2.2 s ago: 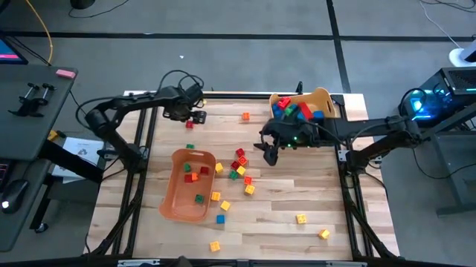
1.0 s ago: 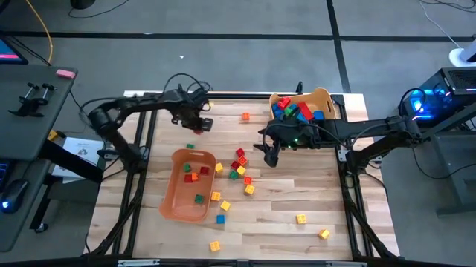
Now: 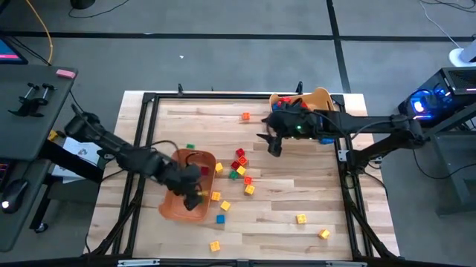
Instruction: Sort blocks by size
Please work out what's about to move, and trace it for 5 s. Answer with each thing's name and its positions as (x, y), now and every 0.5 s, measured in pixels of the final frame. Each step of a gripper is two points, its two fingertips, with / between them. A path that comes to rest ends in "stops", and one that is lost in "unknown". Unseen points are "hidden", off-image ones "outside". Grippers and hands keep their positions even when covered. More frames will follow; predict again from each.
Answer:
small yellow block: (249, 189) (249, 189) (249, 189) hidden hidden (240, 175) (213, 160) (201, 178) stops
robot's left gripper: (193, 192)/(199, 200) (199, 161)/(204, 172) (187, 131)/(194, 141) (187, 136)/(194, 147) (186, 137)/(192, 149) (185, 131)/(192, 143) (185, 126)/(193, 135) (186, 124)/(194, 132) (196, 132)/(204, 143) (234, 137)/(242, 147) (237, 144)/(247, 152)
robot's right gripper: (258, 134)/(262, 122) (259, 163)/(259, 151) (256, 201)/(254, 188) (246, 198)/(250, 187) (247, 198)/(252, 187) (244, 178)/(246, 172) (211, 164)/(211, 157) (207, 175)/(206, 158) (247, 159)/(249, 143) (272, 166)/(280, 156) (273, 170)/(280, 160)

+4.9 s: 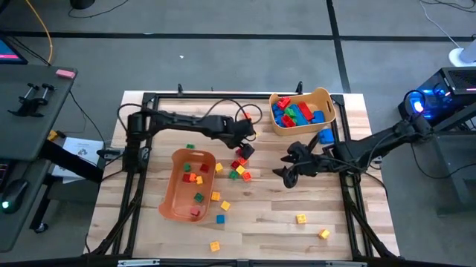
small red block: (240, 153) (240, 153) hidden hidden hidden hidden (187, 193) (184, 193) (179, 192) stops
robot's left gripper: (237, 143)/(247, 151) (235, 144)/(245, 154) (235, 149)/(241, 156) (238, 144)/(241, 147) (209, 153)/(212, 157) (190, 176)/(197, 185) (229, 169)/(229, 180) (223, 181)/(223, 181) (211, 181)/(211, 181) (218, 175)/(218, 175) (222, 157)/(225, 164)

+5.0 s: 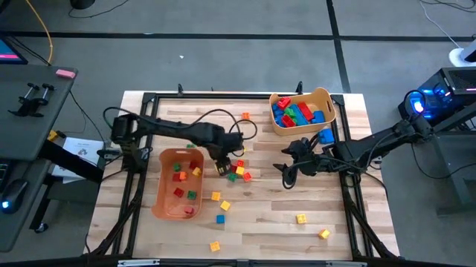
small yellow block: (219, 168) (219, 168) (219, 168) hidden hidden hidden hidden (172, 183) stops
robot's left gripper: (222, 157)/(225, 164) (217, 158)/(223, 169) (217, 158)/(223, 170) (216, 163)/(219, 172) (229, 149)/(230, 152) (189, 164)/(192, 168) (182, 181)/(191, 193) (233, 182)/(229, 197) (232, 198)/(226, 212) (231, 193)/(228, 202) (237, 184)/(236, 189)

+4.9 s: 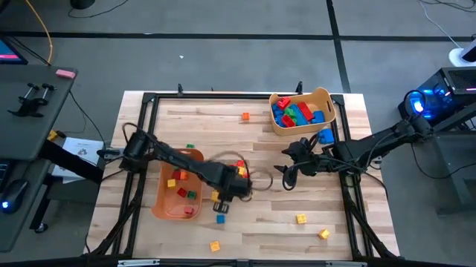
small red block: (182, 192) hidden hidden (172, 210) stops
small yellow block: (301, 219) (301, 219) (301, 219) (301, 219) hidden hidden hidden hidden hidden (203, 159) (194, 181)
robot's left gripper: (231, 192)/(230, 196) (211, 160)/(213, 164) (179, 174)/(185, 182) (189, 158)/(200, 171) (192, 149)/(203, 161) (193, 149)/(202, 163) (191, 146)/(199, 161) (180, 128)/(189, 140) (189, 125)/(197, 138) (190, 116)/(199, 129) (190, 116)/(199, 129)
robot's right gripper: (274, 166)/(281, 153) (275, 166)/(282, 153) (275, 176)/(280, 162) (304, 219)/(308, 206) (304, 223)/(317, 217) (293, 224)/(308, 219) (290, 221)/(304, 218) (286, 201)/(291, 197) (220, 163)/(222, 156) (200, 164)/(202, 158) (184, 172)/(187, 160)

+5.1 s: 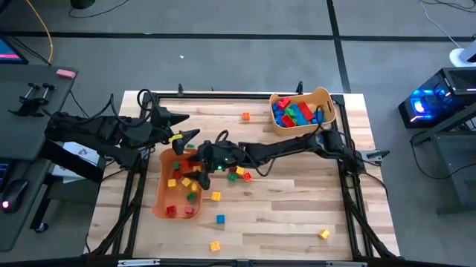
small red-orange block: (246, 177) (246, 177) (246, 177) hidden hidden hidden hidden (199, 163) (194, 171) (192, 175) (192, 175)
robot's right gripper: (184, 174)/(187, 160) (235, 175)/(235, 159) (246, 181)/(255, 171) (240, 182)/(251, 172) (243, 179)/(251, 171) (245, 180)/(251, 174) (224, 160)/(228, 155) (196, 167)/(199, 162) (202, 173)/(205, 164) (241, 184)/(243, 172) (236, 178)/(239, 166)

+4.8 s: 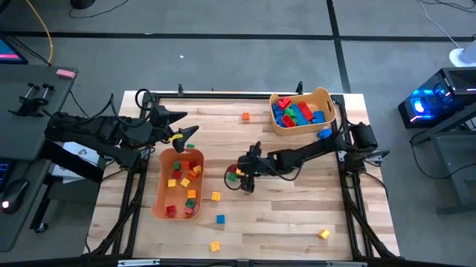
small yellow block: (239, 171) (239, 171) (237, 167) (221, 174) (205, 181) (193, 187) stops
small red-orange block: hidden hidden hidden hidden hidden hidden (237, 160) (237, 160) hidden (213, 148) (198, 161)
robot's left gripper: (188, 113)/(198, 126) (188, 113)/(198, 126) (188, 113)/(198, 126) (188, 113)/(198, 125) (188, 113)/(198, 126) (188, 114)/(198, 126) (199, 119)/(210, 131) (206, 124)/(213, 135) (202, 117)/(207, 127) (200, 113)/(206, 121) (198, 111)/(205, 117)
robot's right gripper: (236, 177)/(239, 164) (237, 176)/(240, 167) (237, 170)/(238, 164) (201, 160)/(203, 153) (186, 178)/(188, 165) (238, 173)/(237, 159) (233, 164)/(240, 153) (231, 163)/(240, 153) (233, 166)/(241, 157) (232, 157)/(236, 153) (195, 164)/(196, 158)

